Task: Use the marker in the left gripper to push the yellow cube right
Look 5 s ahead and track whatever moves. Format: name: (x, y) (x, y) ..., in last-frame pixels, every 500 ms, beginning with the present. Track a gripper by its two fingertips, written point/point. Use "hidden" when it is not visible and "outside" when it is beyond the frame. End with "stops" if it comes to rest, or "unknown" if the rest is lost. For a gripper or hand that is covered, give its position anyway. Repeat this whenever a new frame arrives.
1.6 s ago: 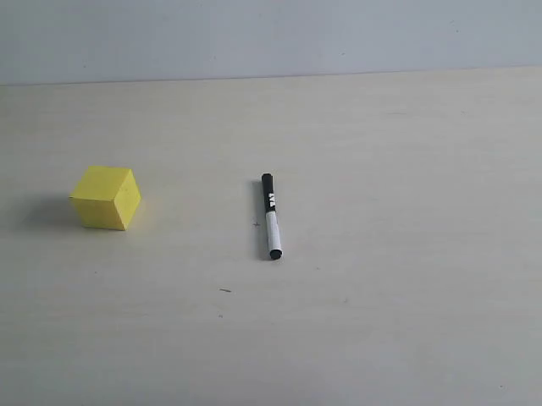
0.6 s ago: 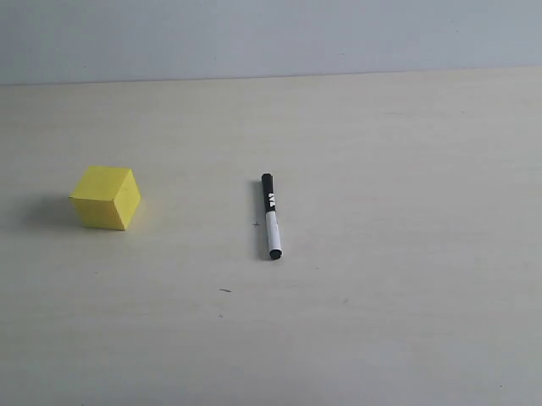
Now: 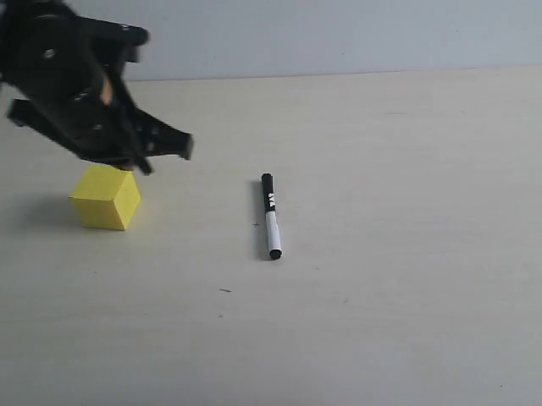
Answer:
black and white marker: (271, 217) (271, 217) (271, 217) (271, 217) (265, 202) (253, 174) hidden hidden hidden (0, 176) (19, 187)
yellow cube: (106, 198) (106, 198) (106, 198) (106, 198) (106, 198) (106, 198) (106, 198) (106, 198) (106, 198) (106, 198) (126, 199)
robot's left gripper: (119, 160)/(119, 160) (266, 189)/(312, 194) (253, 232)/(299, 236) (251, 238)/(297, 242) (260, 244)/(279, 247) (228, 183)/(244, 190) outside outside outside outside (21, 183)/(14, 198)

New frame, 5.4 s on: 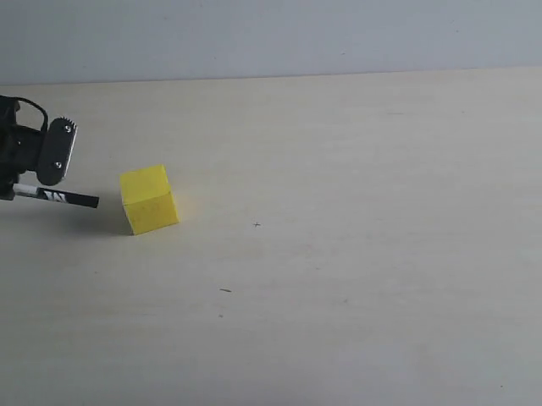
black and white marker: (41, 194) (104, 188) (113, 173) (124, 183) (156, 191) (170, 193) (163, 193) (162, 199) (228, 217) (232, 206) (238, 214)
yellow cube: (148, 200) (217, 194) (218, 194) (241, 201) (267, 206) (279, 207) (279, 207) (279, 207) (311, 209) (321, 209) (356, 209)
robot's left gripper: (11, 182)/(5, 197) (76, 176)/(70, 191) (87, 164)/(84, 180) (109, 174)/(106, 190) (165, 185)/(161, 200) (127, 193)/(124, 209) (136, 187)/(133, 202) (119, 196)/(116, 212) (196, 215)/(192, 230) (230, 206)/(230, 222) (243, 211)/(242, 226)

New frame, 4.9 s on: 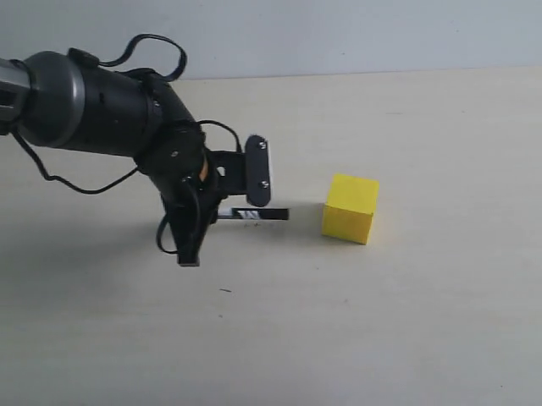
black and white marker: (233, 213) (257, 219) (258, 209) (271, 205) (267, 194) (248, 176) (226, 159) (205, 164) (192, 165) (215, 186) (229, 208)
yellow cube: (351, 208) (377, 213) (392, 212) (405, 211) (411, 212) (419, 212) (424, 212) stops
robot's left gripper: (210, 210)/(209, 226) (231, 214)/(230, 230) (281, 194)/(282, 210) (245, 203)/(246, 218) (312, 225)/(313, 241) (278, 217)/(280, 232) (195, 172)/(206, 184) (182, 178)/(193, 190) (173, 182)/(190, 187) (208, 211)/(226, 210) (224, 231)/(241, 230)

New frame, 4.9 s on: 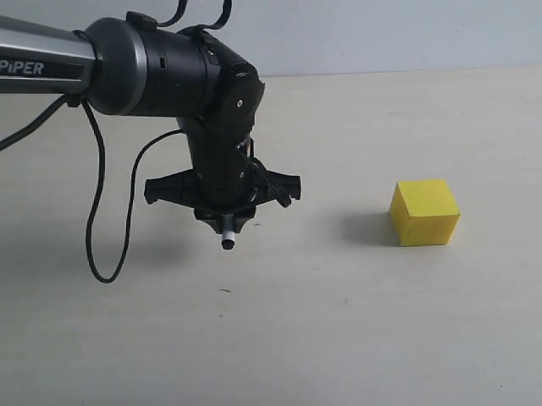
black and white marker: (227, 204) (237, 227) stops
robot's left gripper: (221, 229)/(238, 228) (228, 253)/(251, 252) (221, 253)/(261, 251) (239, 175)/(269, 180) (242, 106)/(242, 107) (51, 54)/(51, 54) (7, 26)/(8, 26) outside outside stops

